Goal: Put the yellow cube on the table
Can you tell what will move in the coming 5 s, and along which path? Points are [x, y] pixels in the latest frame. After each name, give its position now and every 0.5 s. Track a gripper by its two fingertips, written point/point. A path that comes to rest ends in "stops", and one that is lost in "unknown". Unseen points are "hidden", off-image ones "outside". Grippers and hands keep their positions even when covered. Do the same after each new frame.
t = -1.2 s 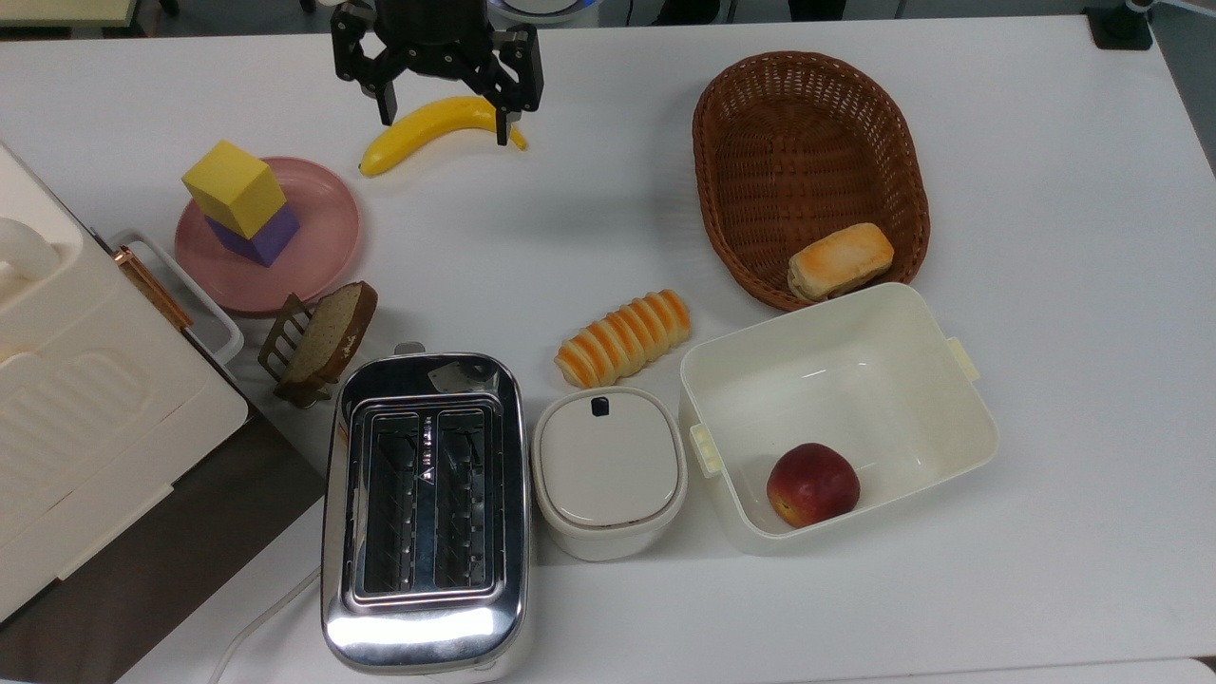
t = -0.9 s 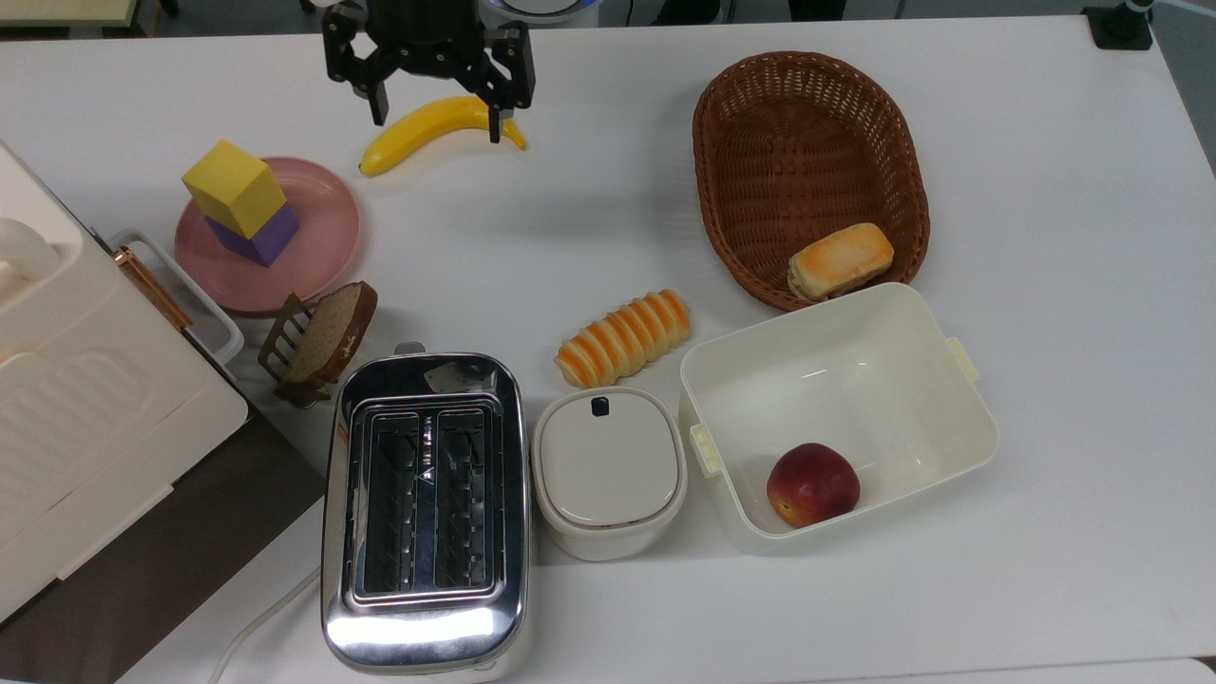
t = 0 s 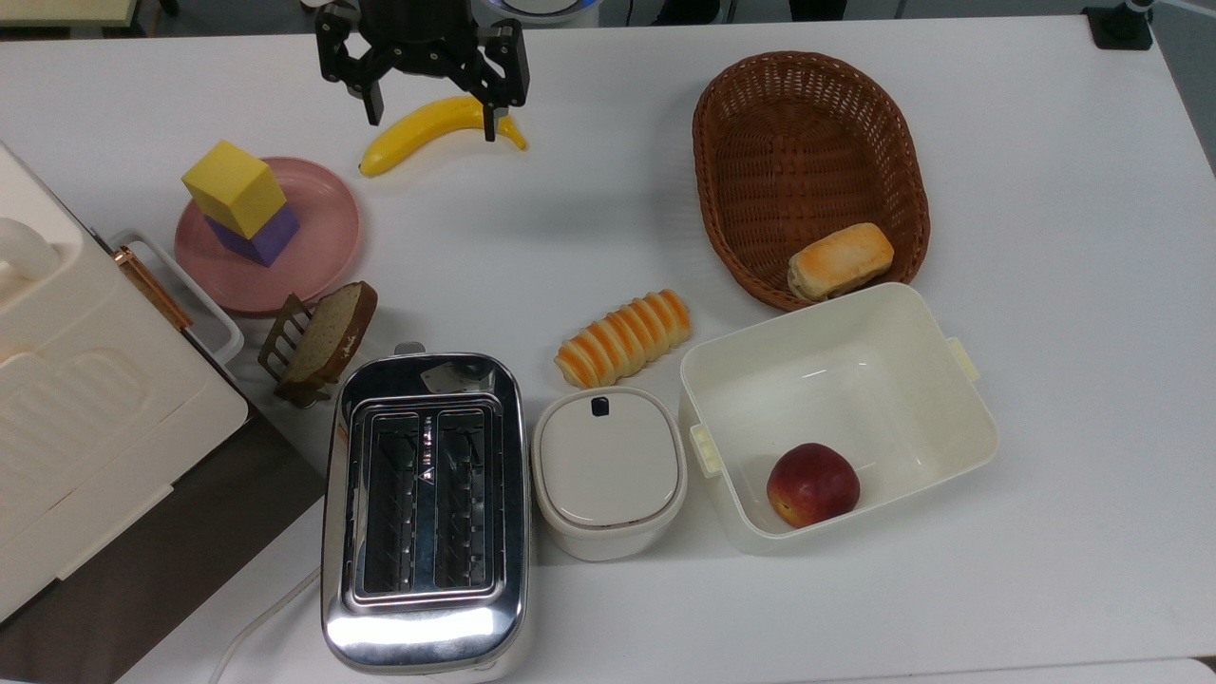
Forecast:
yellow cube: [234, 188] [234, 188] [234, 188] [234, 188] [234, 188] [234, 188] [234, 188] [233, 188] [231, 189] [238, 191] [324, 206]
gripper: [377, 119]/[486, 135] [279, 83]/[381, 110] [226, 108]/[308, 144] [195, 169]/[263, 210] [187, 177]/[252, 220] [182, 175]/[247, 218] [185, 175]/[249, 218] [205, 178]/[268, 220] [217, 196]/[259, 224] [214, 195]/[256, 223] [274, 208]/[321, 236]

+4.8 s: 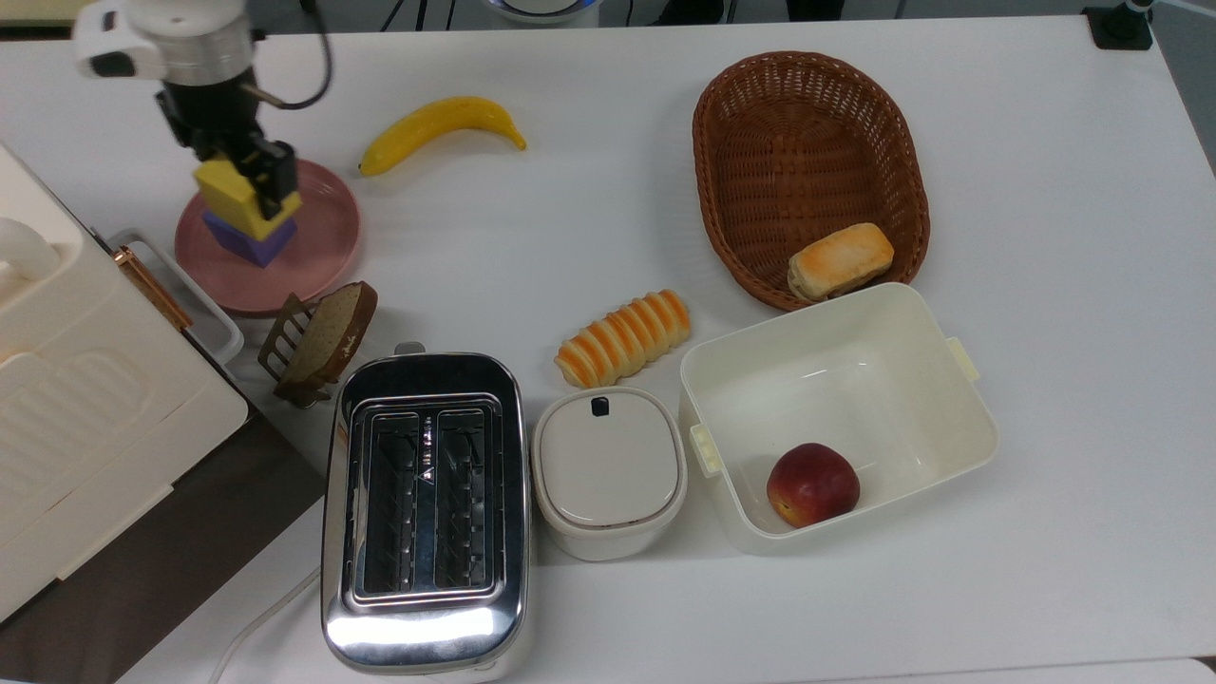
yellow cube: [247, 192] [435, 225] [561, 213] [571, 226] [564, 216] [559, 213] [534, 213] stops
gripper: [228, 194]/[272, 222] [405, 238]/[460, 258] [544, 230]/[602, 241] [556, 243]/[612, 253] [547, 232]/[602, 242] [544, 229]/[600, 239] [522, 214]/[603, 229] [499, 193]/[586, 217] [374, 148]/[473, 184] [326, 47]/[430, 64] [384, 57]/[490, 69]

